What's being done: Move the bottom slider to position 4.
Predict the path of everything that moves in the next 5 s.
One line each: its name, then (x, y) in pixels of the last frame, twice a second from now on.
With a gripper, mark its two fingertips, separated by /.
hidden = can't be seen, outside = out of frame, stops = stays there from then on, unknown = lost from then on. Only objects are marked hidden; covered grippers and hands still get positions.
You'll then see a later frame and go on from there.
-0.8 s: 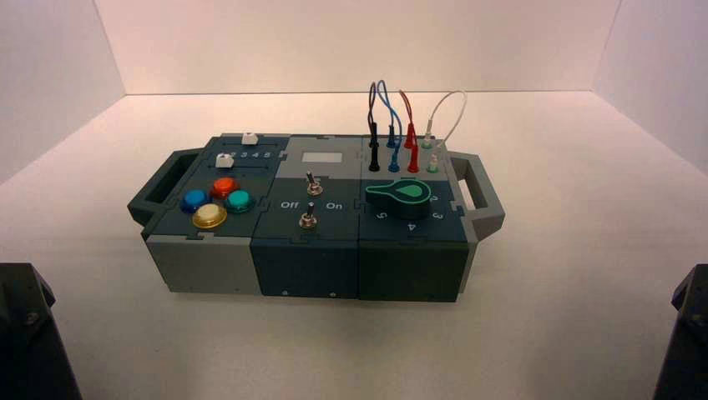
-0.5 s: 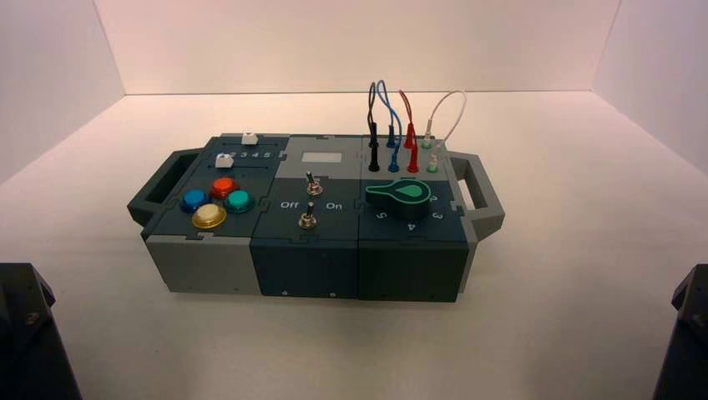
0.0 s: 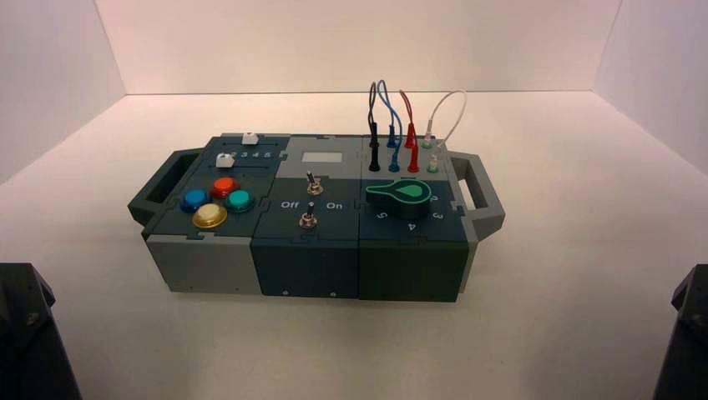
white slider knob: (225, 160) (225, 160) (225, 160) (225, 160) (225, 160) (225, 160) (229, 160) (236, 160) (241, 160) (247, 160) (249, 160)
robot's left gripper: outside outside (134, 49)/(135, 49) (180, 106)/(181, 106) (201, 142)/(202, 142) (214, 155)/(214, 155) (217, 157)/(218, 157) (230, 160)/(230, 160) (235, 161)/(235, 161) stops
robot's right gripper: outside outside (398, 5)/(398, 5) (370, 64)/(370, 64) stops

